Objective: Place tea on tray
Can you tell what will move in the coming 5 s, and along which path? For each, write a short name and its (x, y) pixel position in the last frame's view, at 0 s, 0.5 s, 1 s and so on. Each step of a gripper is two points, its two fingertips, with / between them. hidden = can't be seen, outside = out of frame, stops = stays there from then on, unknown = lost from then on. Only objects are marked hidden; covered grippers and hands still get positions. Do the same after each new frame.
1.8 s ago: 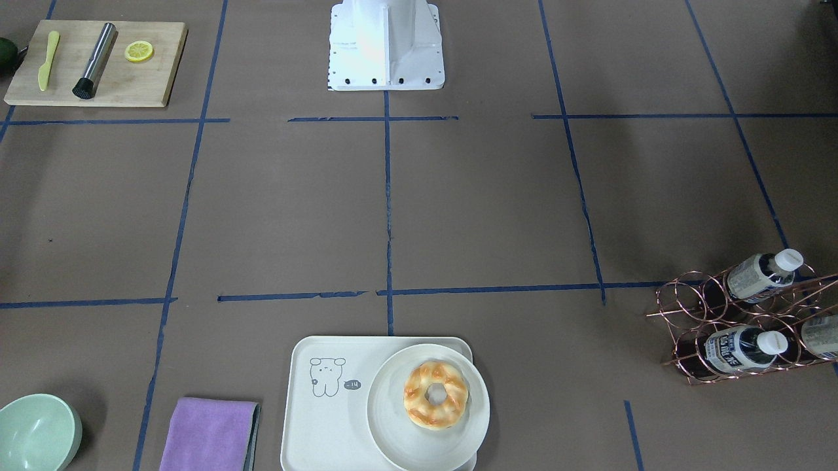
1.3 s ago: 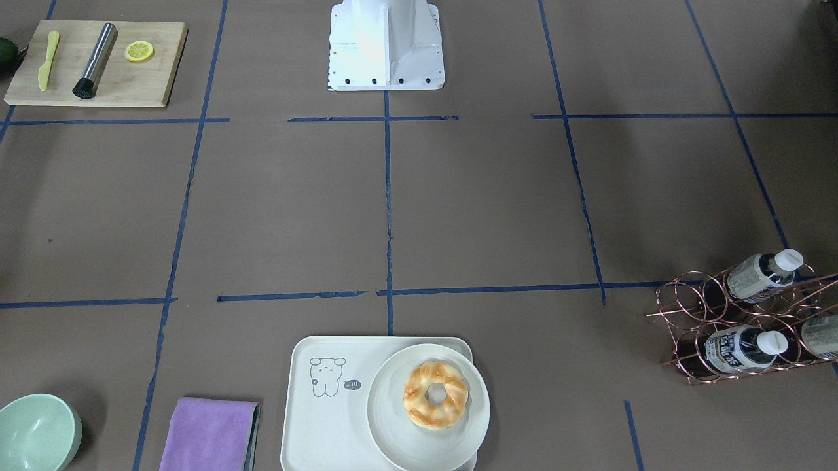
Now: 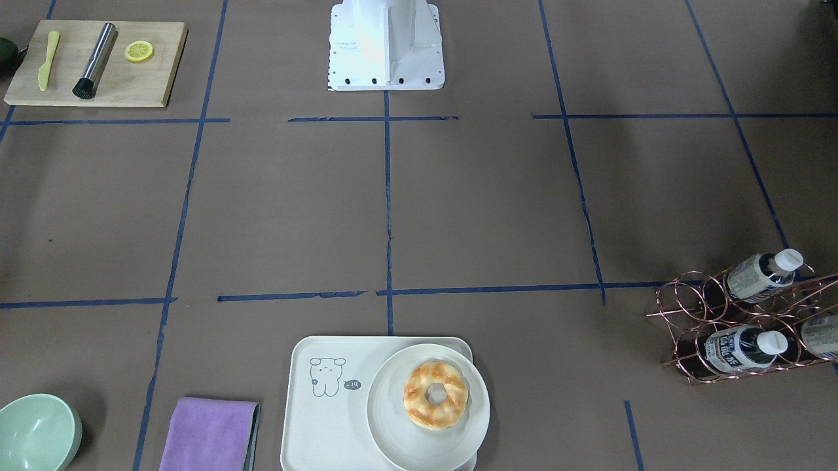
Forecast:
robot's left gripper: outside outside outside outside/(836, 150) outside/(800, 184) (837, 219)/(779, 219) (835, 255)/(777, 255) (811, 257)/(754, 257) (801, 261)/(753, 260) stops

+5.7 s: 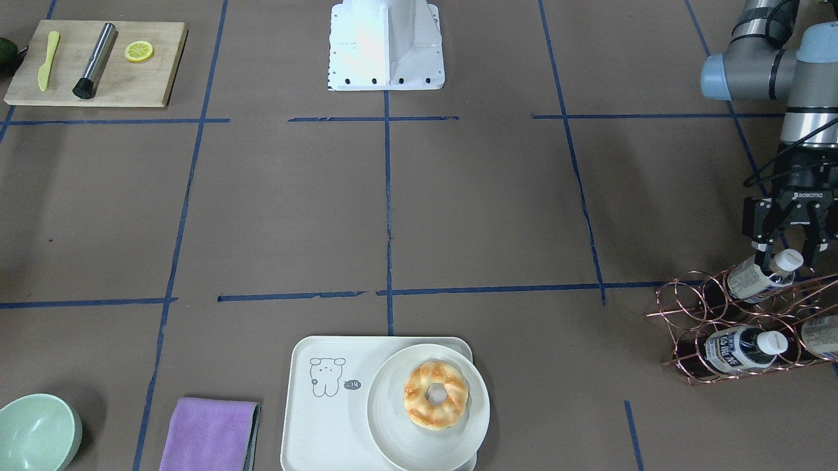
dark tea bottle with white cap: (750, 280) (750, 280) (763, 279) (781, 275) (790, 253) (793, 220) (704, 195) (603, 172) (509, 171) (430, 184) (403, 193)
dark tea bottle with white cap: (822, 338) (822, 338) (824, 340) (826, 342) (822, 331) (815, 311) stops
robot's left gripper: (803, 265)/(761, 265) (802, 267)/(765, 267) (807, 269)/(786, 269) outside/(824, 264) outside/(825, 234) outside outside/(822, 150) (682, 146)/(658, 146) (532, 143)/(510, 143) (446, 164)/(425, 164) (410, 179)/(390, 180)

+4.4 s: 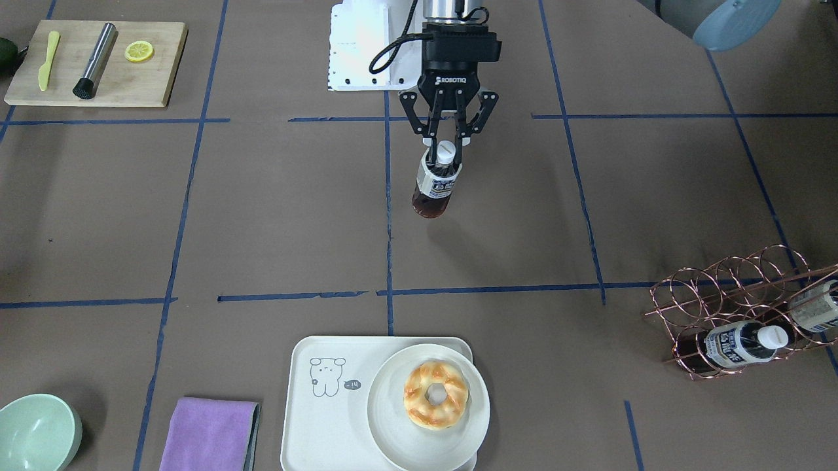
dark tea bottle with white cap: (436, 182) (407, 191) (396, 195) (390, 198) stops
robot's left gripper: (457, 161)/(436, 162) (413, 178)/(393, 178) (407, 180)/(387, 181) (409, 179)/(384, 180) (420, 160)/(364, 159) (444, 137)/(384, 132) (550, 144)/(491, 143) (645, 147)/(586, 148) (726, 143)/(667, 142) (792, 160)/(731, 155) outside/(812, 164)
robot's right gripper: outside outside outside outside outside outside outside (23, 178)/outside (214, 163)/(149, 168) (349, 153)/(288, 156) (405, 160)/(346, 159)

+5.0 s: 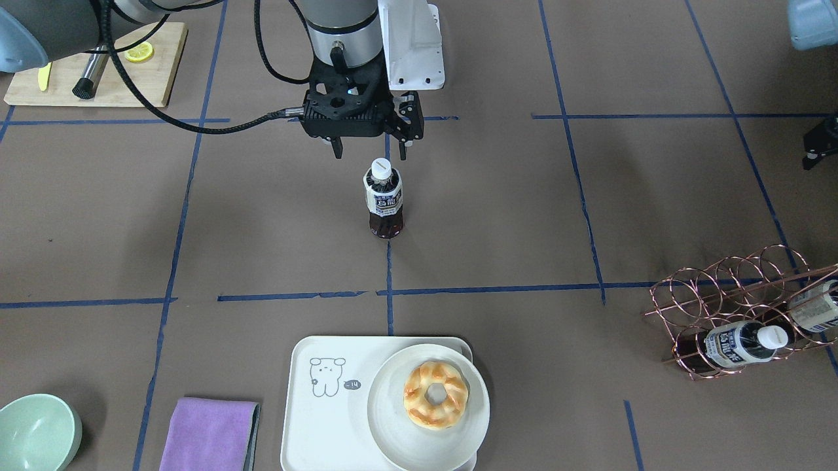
dark tea bottle with white cap: (384, 200) (384, 200) (384, 200) (384, 200) (383, 201) (375, 237) (366, 273) (357, 309) (330, 362) (321, 380) (318, 386)
robot's left gripper: outside/(807, 164) outside outside outside outside outside outside outside outside stops
robot's right gripper: (404, 159)/(345, 159) (415, 172)/(362, 169) (413, 175)/(368, 172) (403, 179)/(367, 177) (396, 180)/(368, 179) (390, 179)/(370, 177) (375, 212)/(353, 211) (363, 284)/(339, 284) (327, 350)/(301, 349) (317, 378)/(292, 377) (314, 379)/(290, 378)

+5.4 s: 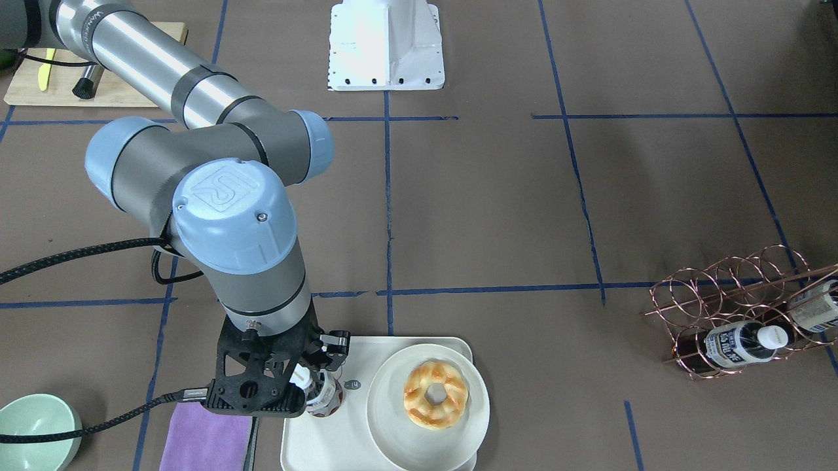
robot's right gripper: (317, 377)/(287, 376) (330, 371)/(259, 372) (258, 296)/(185, 302) (102, 220)/(29, 235) outside outside outside outside outside stops

